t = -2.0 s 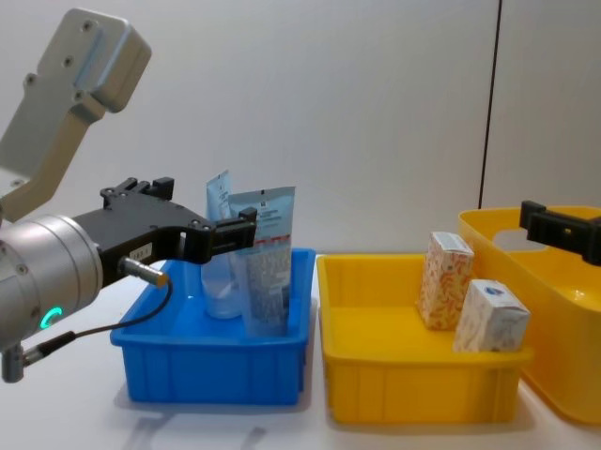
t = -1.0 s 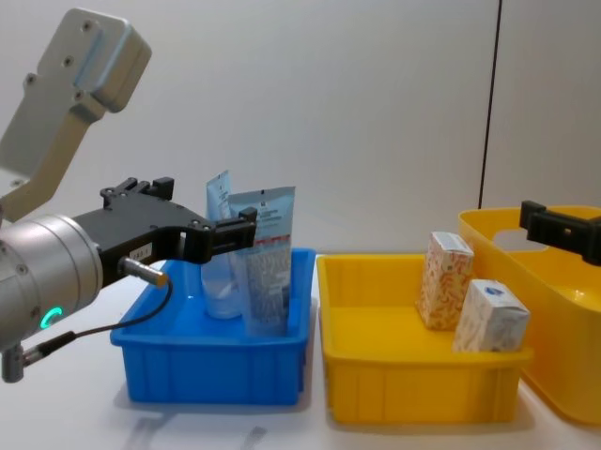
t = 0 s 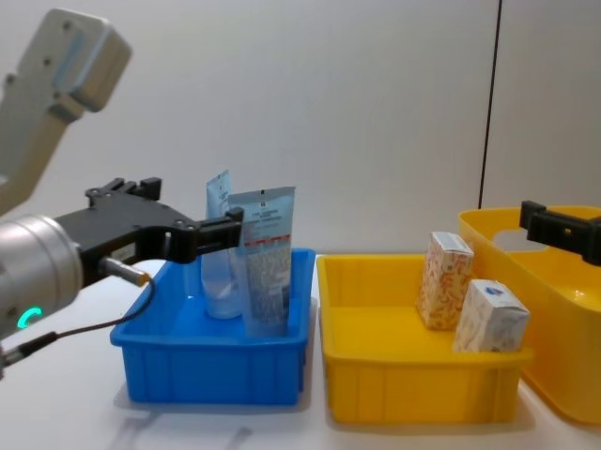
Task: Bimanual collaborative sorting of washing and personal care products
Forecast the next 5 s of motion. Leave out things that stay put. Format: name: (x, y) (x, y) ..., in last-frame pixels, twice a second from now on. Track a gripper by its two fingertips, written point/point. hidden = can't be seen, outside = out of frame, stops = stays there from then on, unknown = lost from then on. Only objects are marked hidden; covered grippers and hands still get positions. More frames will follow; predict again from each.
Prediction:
left gripper: (154, 188)/(236, 218) (111, 183)/(191, 208) (113, 184)/(183, 205) (133, 198)/(197, 217) (155, 206)/(213, 225) (177, 211)/(232, 229) (199, 216)/(251, 233) (214, 220)/(263, 236) (220, 221)/(269, 236) (223, 221)/(269, 236) (233, 224)/(262, 233)

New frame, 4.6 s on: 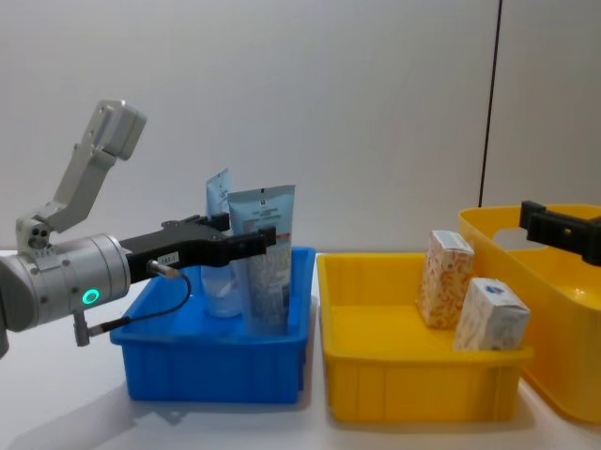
light blue and white tube: (264, 258) (263, 257) (257, 250) (243, 234) (226, 199) (206, 152) (249, 150) (281, 154) (294, 156) (306, 157) (307, 157)
left gripper: (224, 221)/(269, 236) (235, 224)/(260, 233) (236, 219)/(247, 224) (221, 202)/(232, 206) (200, 165)/(210, 168) (174, 114)/(185, 117) (215, 107)/(225, 109) (246, 108)/(256, 111) (259, 108)/(270, 111) (271, 109)/(281, 112) (272, 109)/(283, 112)
right gripper: (528, 215)/(599, 192) (528, 215)/(599, 192) (528, 215)/(599, 192) (528, 215)/(599, 192) (528, 215)/(599, 192) (528, 215)/(599, 192) (528, 215)/(599, 192) (511, 206)/(585, 188) (482, 192)/(559, 180) (447, 186)/(524, 177) (392, 210)/(460, 187)

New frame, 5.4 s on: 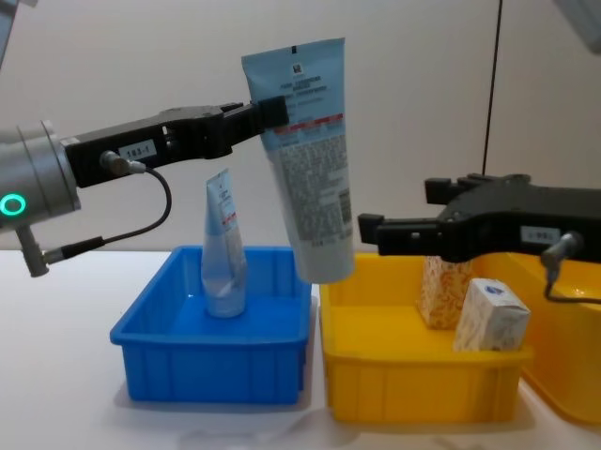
light blue and white tube: (307, 157) (307, 157) (307, 157) (306, 157) (300, 160) (293, 165) (311, 162) (394, 139) (503, 102) (590, 88) hidden
left gripper: (272, 109)/(283, 112) (272, 109)/(283, 112) (272, 109)/(283, 112) (272, 109)/(283, 112) (271, 108)/(285, 110) (269, 108)/(288, 108) (261, 106)/(301, 109) (257, 104)/(306, 110) stops
right gripper: (365, 228)/(431, 190) (320, 236)/(387, 193) (297, 246)/(366, 202) (264, 240)/(334, 202) (257, 234)/(318, 203) (256, 228)/(305, 205) (281, 221)/(327, 200) (364, 196)/(412, 179) (470, 155)/(518, 143) (559, 139)/(599, 128) outside

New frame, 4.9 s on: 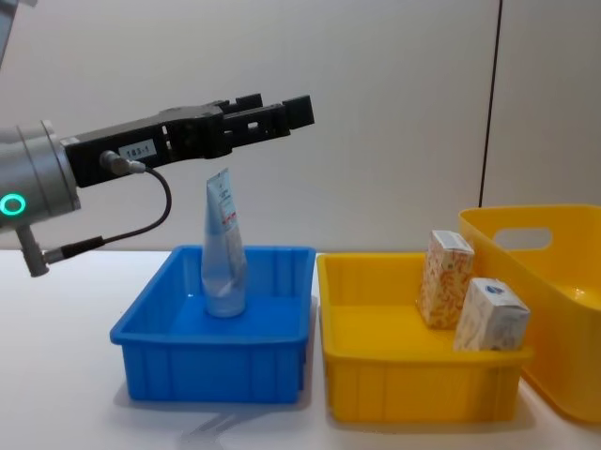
left gripper: (256, 104)/(307, 111) (256, 104)/(307, 111) (256, 104)/(307, 111) (256, 104)/(307, 111) (256, 104)/(307, 111) (256, 104)/(307, 111) (256, 107)/(307, 113) (253, 124)/(308, 133) (241, 156)/(305, 172) (218, 171)/(288, 193) (194, 186)/(272, 213)
right gripper: outside outside (595, 223)/(599, 211) (591, 224)/(599, 210) (585, 218)/(599, 202) (582, 179)/(599, 163) (577, 128)/(599, 112) (564, 145)/(599, 128) (536, 196)/(599, 175) (533, 206)/(599, 184) (529, 216)/(599, 193)

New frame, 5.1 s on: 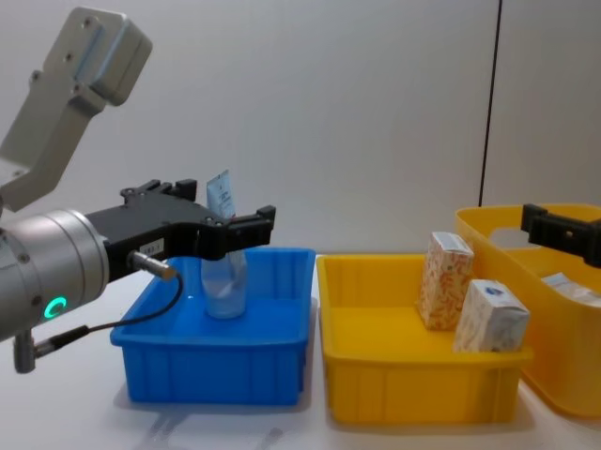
white soap box with blue logo: (490, 326) (490, 326) (490, 326) (490, 326) (490, 326) (490, 326) (490, 326) (490, 326) (490, 326) (487, 326) (476, 319)
left gripper: (190, 189)/(269, 217) (173, 188)/(255, 218) (166, 187)/(250, 218) stops
right gripper: (529, 217)/(599, 195) (536, 256)/(599, 239) (531, 301)/(599, 286) (516, 332)/(597, 316) (492, 343)/(578, 328) (478, 337)/(563, 325) (477, 327)/(563, 315) (464, 323)/(549, 311) (456, 326)/(539, 314) (452, 327)/(525, 316) (462, 321)/(508, 313)

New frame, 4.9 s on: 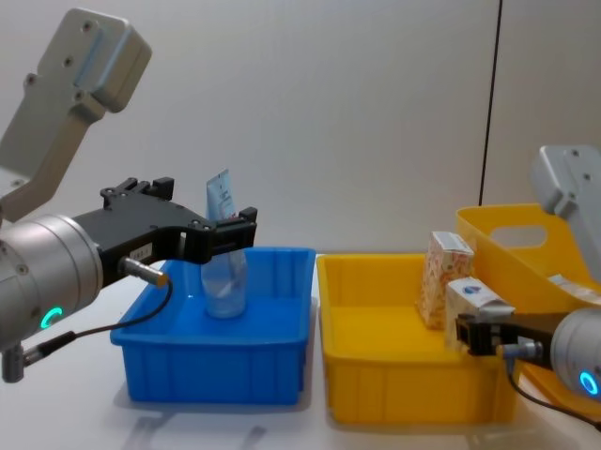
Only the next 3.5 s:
white soap box with blue logo: (477, 324) (474, 298) (509, 211) (543, 124) (577, 103) (597, 150) hidden hidden
right gripper: (461, 327)/(508, 319) (465, 297)/(507, 290) (503, 205)/(543, 199) (542, 113)/(579, 108) (565, 58)/(599, 53) outside outside outside

